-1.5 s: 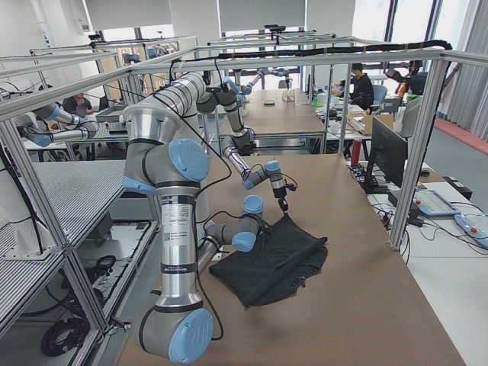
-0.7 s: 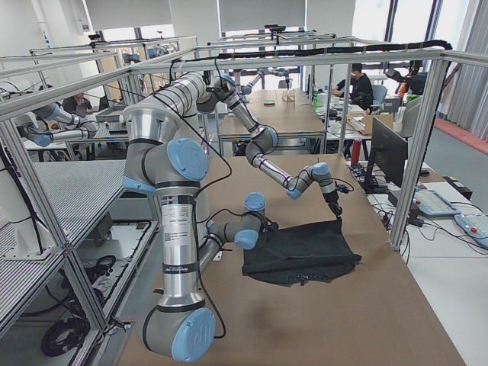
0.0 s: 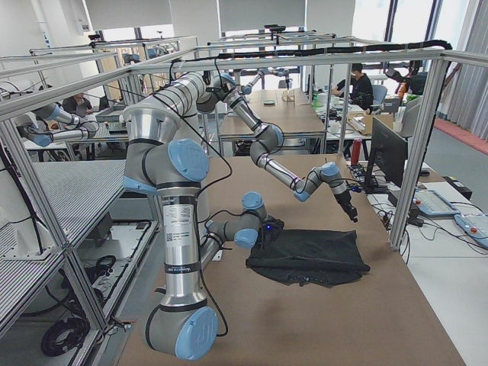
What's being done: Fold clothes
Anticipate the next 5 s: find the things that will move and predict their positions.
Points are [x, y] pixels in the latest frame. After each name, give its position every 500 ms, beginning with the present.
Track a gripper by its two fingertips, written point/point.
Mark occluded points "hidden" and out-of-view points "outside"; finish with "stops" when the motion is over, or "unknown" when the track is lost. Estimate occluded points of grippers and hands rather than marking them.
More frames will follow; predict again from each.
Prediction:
left gripper: [259, 246]/[264, 247] [254, 252]/[258, 251] [249, 257]/[253, 256] [251, 260]/[254, 258] [250, 261]/[252, 260] [248, 263]/[251, 262] [247, 265]/[249, 264] [246, 268]/[249, 267] [256, 267]/[259, 265] [264, 268]/[267, 267] [271, 272]/[273, 271]
right gripper: [354, 222]/[357, 220] [350, 218]/[353, 216] [347, 214]/[350, 212] [345, 214]/[348, 211] [344, 215]/[347, 212] [343, 216]/[346, 214] stops

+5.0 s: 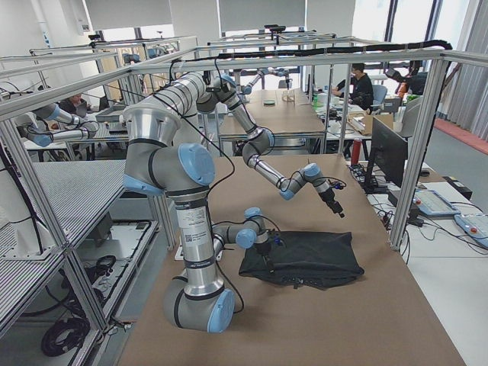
left gripper: [271, 272]/[273, 271] [277, 271]/[280, 270] [284, 270]/[287, 269] [291, 269]/[294, 267] [296, 267]/[299, 265] [300, 275]/[302, 274] [305, 276]/[307, 275] [311, 271]/[314, 270] [318, 266]/[321, 264] [325, 272]/[327, 270] [328, 278]/[330, 277]

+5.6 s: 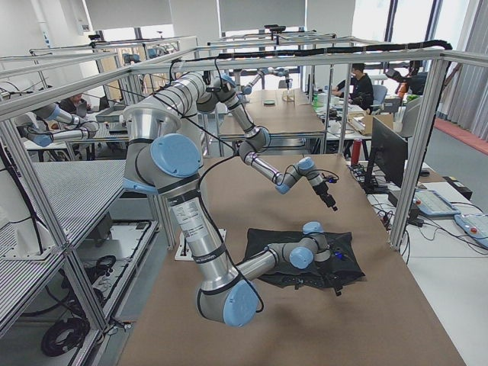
left gripper: [337, 295]/[340, 294] [296, 278]/[301, 278] [259, 263]/[264, 264] [251, 267]/[256, 268] [244, 272]/[247, 273] [243, 271]/[246, 272] [245, 268]/[247, 269] [246, 266]/[249, 266] [245, 267]/[248, 268] stops

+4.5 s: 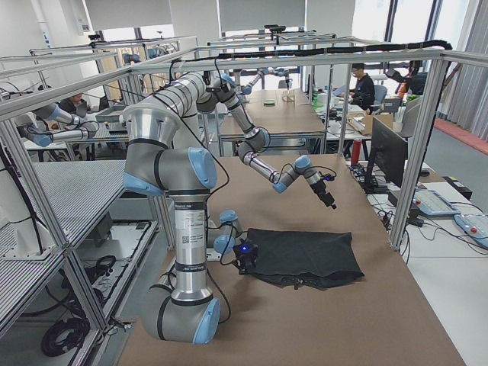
left gripper: [242, 272]/[246, 273] [244, 269]/[248, 270] [247, 266]/[250, 267] [249, 263]/[251, 264] [249, 263]/[252, 264] [249, 263]/[252, 264] [249, 263]/[252, 264] [249, 263]/[252, 264] [253, 260]/[255, 261] [263, 253]/[265, 254] [272, 246]/[275, 247]
right gripper: [332, 209]/[336, 207] [330, 209]/[335, 208] [328, 209]/[334, 209] [325, 209]/[333, 210] [295, 217]/[302, 216] [262, 225]/[268, 224] [252, 228]/[257, 227] [249, 230]/[253, 229] [251, 227]/[254, 227] [260, 220]/[262, 220] [269, 213]/[271, 212]

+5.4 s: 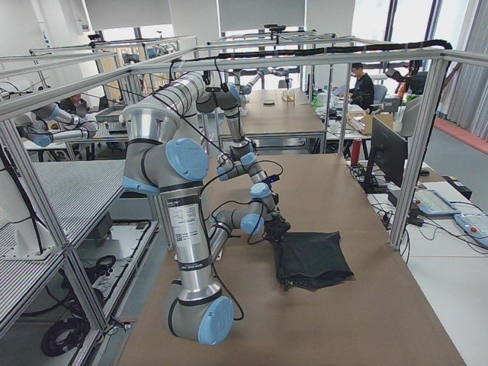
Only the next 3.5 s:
black T-shirt: [308, 258] [317, 256] [322, 259] [328, 261] stops
left gripper: [279, 241]/[281, 242] [318, 251]/[320, 252] [336, 259]/[339, 260] [354, 267]/[357, 268] [359, 288]/[366, 290] outside outside outside
right gripper: [275, 208]/[278, 207] [317, 218]/[319, 217] [326, 219]/[330, 218] [335, 220]/[341, 220] [330, 205]/[339, 207] [319, 186]/[327, 188] [307, 168]/[315, 168] [296, 149]/[303, 148]

